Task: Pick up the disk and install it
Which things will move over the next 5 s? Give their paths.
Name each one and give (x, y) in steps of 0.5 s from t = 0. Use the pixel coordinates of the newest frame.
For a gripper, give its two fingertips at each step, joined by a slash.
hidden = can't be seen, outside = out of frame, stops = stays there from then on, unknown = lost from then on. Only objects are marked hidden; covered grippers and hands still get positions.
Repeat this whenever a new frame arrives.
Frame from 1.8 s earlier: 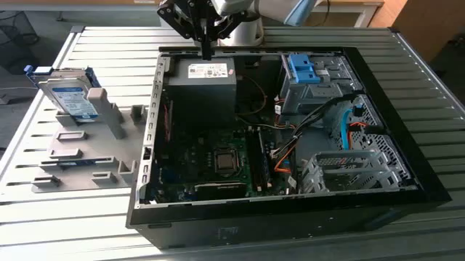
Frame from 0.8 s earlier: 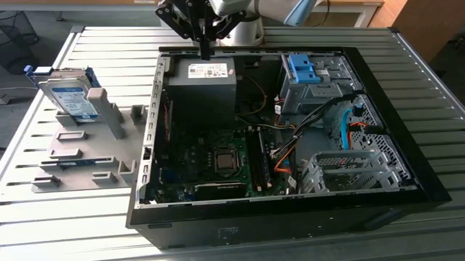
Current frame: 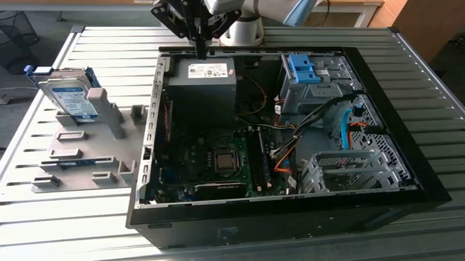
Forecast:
gripper: (207, 58)/(207, 58) (201, 57)/(201, 57) (198, 57)/(198, 57) (198, 57)/(198, 57) (198, 57)/(197, 57) (195, 57)/(195, 57) (188, 57)/(187, 57) (182, 57)/(182, 57) (177, 57)/(177, 57) (174, 58)/(174, 58) (173, 58)/(173, 58)

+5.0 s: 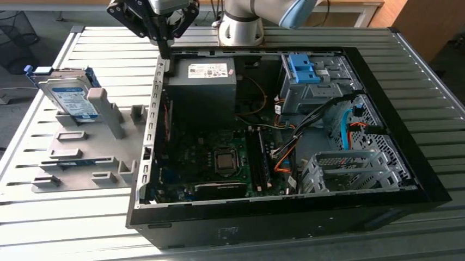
gripper: (173, 58)/(173, 58) (173, 58)/(172, 58) (171, 58)/(171, 58) (170, 58)/(169, 58) (168, 58)/(168, 58) (167, 58)/(166, 58) (165, 58)/(165, 58) (163, 58)/(163, 58) stops

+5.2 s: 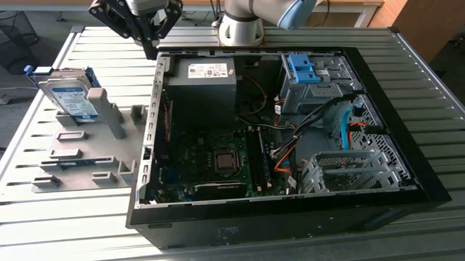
gripper: (159, 58)/(159, 58) (156, 59)/(156, 59) (152, 59)/(152, 59) (149, 59)/(149, 59) (146, 59)/(146, 59) (140, 59)/(140, 59) (134, 59)/(133, 59) (126, 59)/(126, 59) (119, 59)/(118, 59) (110, 59)/(110, 59) (98, 59)/(98, 59)

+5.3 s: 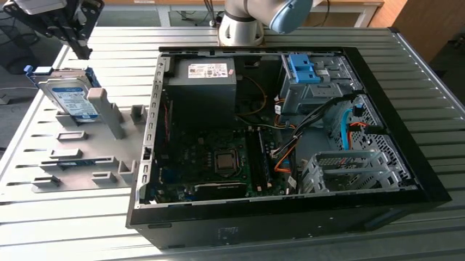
gripper: (91, 59)/(91, 59) (81, 59)/(81, 59) (72, 59)/(72, 59) (65, 60)/(65, 60) (62, 60)/(62, 60) (60, 60)/(60, 60) (50, 59)/(50, 59) (45, 58)/(45, 58) (39, 58)/(38, 58) stops

